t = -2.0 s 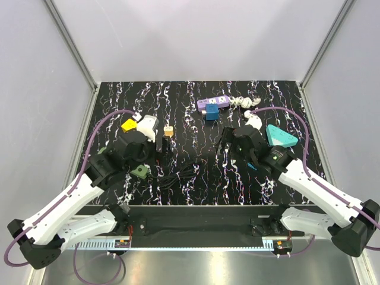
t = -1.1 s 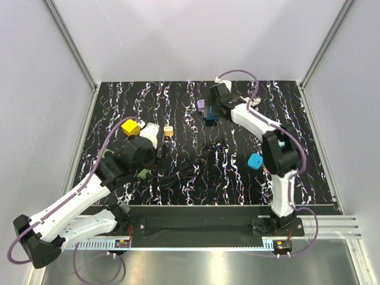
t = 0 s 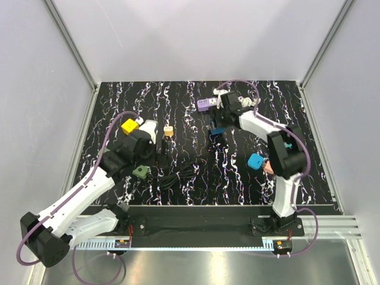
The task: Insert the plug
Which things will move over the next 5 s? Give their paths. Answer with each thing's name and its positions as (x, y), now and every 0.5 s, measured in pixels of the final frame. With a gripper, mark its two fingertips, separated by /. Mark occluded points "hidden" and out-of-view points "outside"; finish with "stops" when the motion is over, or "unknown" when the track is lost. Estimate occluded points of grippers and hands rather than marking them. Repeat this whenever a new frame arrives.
blue cube plug adapter: (217, 126) (196, 135) (197, 138) (199, 149) (197, 152) (191, 157) (187, 155) (186, 154) (187, 153) (184, 145) (185, 145)
left gripper: (164, 168)/(164, 153) (181, 159)/(175, 150) (190, 157)/(182, 145) (195, 149)/(190, 141) (195, 150)/(190, 143) (191, 154)/(186, 150) (188, 151)/(183, 147) (187, 149)/(182, 145) (179, 142)/(174, 136) (172, 155)/(173, 138) (176, 153)/(175, 138)
right gripper: (213, 130)/(211, 119) (200, 136)/(206, 130) (202, 139)/(208, 132) (202, 149)/(207, 141) (202, 150)/(207, 142) (200, 151)/(207, 144) (194, 162)/(200, 152) (185, 163)/(192, 151) (187, 163)/(196, 150) (188, 156)/(198, 140) (187, 157)/(199, 140)

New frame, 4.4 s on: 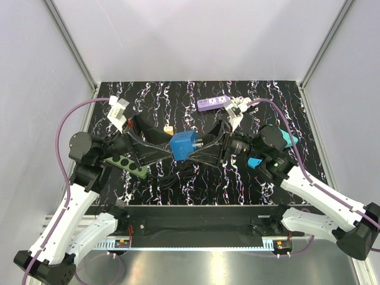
blue cube plug adapter: (184, 145) (185, 145) (186, 144) (184, 146) (183, 150) (160, 148) (136, 153) (124, 150) (119, 143) (122, 141) hidden
green power strip: (125, 163) (125, 163) (125, 163) (125, 163) (125, 163) (125, 163) (125, 163) (125, 163) (125, 163) (126, 163) (141, 157)
bundled black power cord: (179, 176) (179, 176) (179, 176) (179, 176) (179, 176) (179, 176) (179, 176) (179, 176) (179, 176) (180, 173) (194, 149)
left gripper: (172, 156)/(173, 138) (176, 153)/(174, 138) (180, 151)/(176, 138) (181, 153)/(175, 140) (181, 155)/(174, 143) (160, 157)/(158, 142) (138, 159)/(133, 150) (131, 153)/(118, 150) (127, 143)/(113, 145) (130, 141)/(116, 144) (133, 143)/(119, 146)
right gripper: (188, 156)/(198, 140) (187, 157)/(199, 140) (186, 158)/(199, 140) (184, 161)/(197, 141) (187, 167)/(197, 147) (204, 177)/(211, 159) (209, 182)/(216, 164) (206, 180)/(211, 165) (196, 176)/(196, 163) (191, 176)/(191, 167) (200, 145)/(201, 136)

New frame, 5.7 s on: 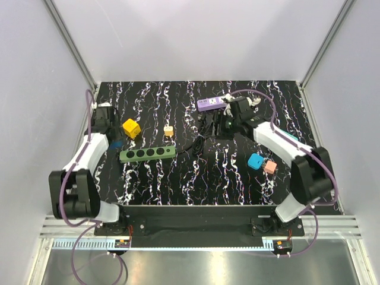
blue cube plug adapter: (115, 141) (114, 147) (115, 149) (123, 154) (127, 160) (128, 157) (129, 154) (129, 154) (128, 156) stops
left gripper: (122, 140)/(109, 142) (121, 144)/(108, 147) (122, 145)/(109, 150) (130, 149)/(116, 154) (134, 154)/(119, 159) (135, 152)/(120, 157) (135, 149)/(121, 154) (136, 149)/(121, 154) (135, 151)/(121, 155) stops
right gripper: (214, 137)/(214, 119) (201, 153)/(203, 134) (190, 165)/(194, 146) stops

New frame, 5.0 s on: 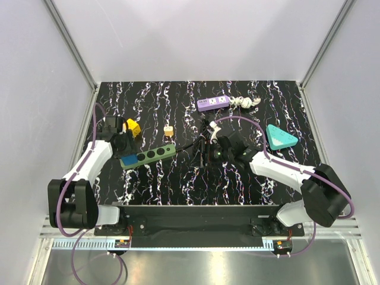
left gripper: (136, 153)/(121, 158) (136, 153)/(121, 158) (136, 154)/(121, 158) (137, 154)/(122, 159) (137, 155)/(122, 160) (136, 154)/(122, 158) (135, 153)/(122, 158) (135, 139)/(122, 144) (140, 119)/(117, 127) stops

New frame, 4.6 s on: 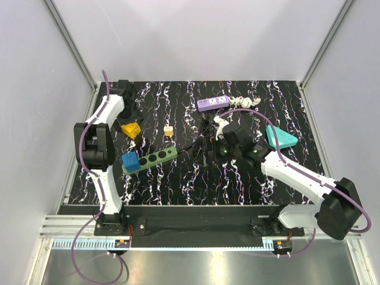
yellow cube plug adapter: (131, 128) (129, 128) (136, 127) (151, 125) (166, 124) (187, 130) (204, 133) (216, 137) (219, 138) (215, 124) (215, 110)
left gripper: (141, 121)/(120, 128) (138, 121)/(120, 128) (144, 122)/(128, 127) (158, 122)/(144, 126) (172, 123)/(160, 125) (187, 130)/(186, 133) (200, 133)/(207, 140) (211, 136)/(217, 144) (214, 137)/(219, 145) (197, 138)/(210, 142) (182, 124)/(208, 135)
right gripper: (196, 165)/(198, 148) (197, 165)/(199, 148) (201, 156)/(203, 140) (208, 139)/(211, 125) (215, 121)/(219, 110) (216, 120)/(222, 110) (214, 124)/(223, 115) (210, 130)/(220, 124) (211, 131)/(221, 126) (208, 116)/(218, 114) (207, 102)/(218, 103)

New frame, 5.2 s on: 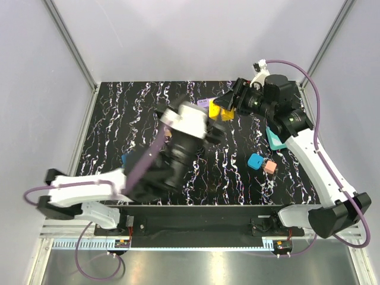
yellow cube plug adapter: (221, 110) (206, 123) (172, 137) (163, 147) (164, 149) (164, 149) (162, 150) (163, 151) (163, 152) hidden hidden
left gripper: (183, 97)/(222, 129) (161, 98)/(155, 110) (131, 140)/(115, 122) (123, 143)/(106, 125) (122, 144)/(105, 128) stops
right gripper: (213, 102)/(224, 103) (199, 117)/(211, 116) (165, 135)/(177, 132) (156, 145)/(169, 141) (157, 145)/(170, 142) (157, 145)/(170, 142) (155, 147)/(169, 145) (155, 149)/(170, 148) (156, 152)/(170, 150) (156, 156)/(171, 153) (156, 158)/(172, 154)

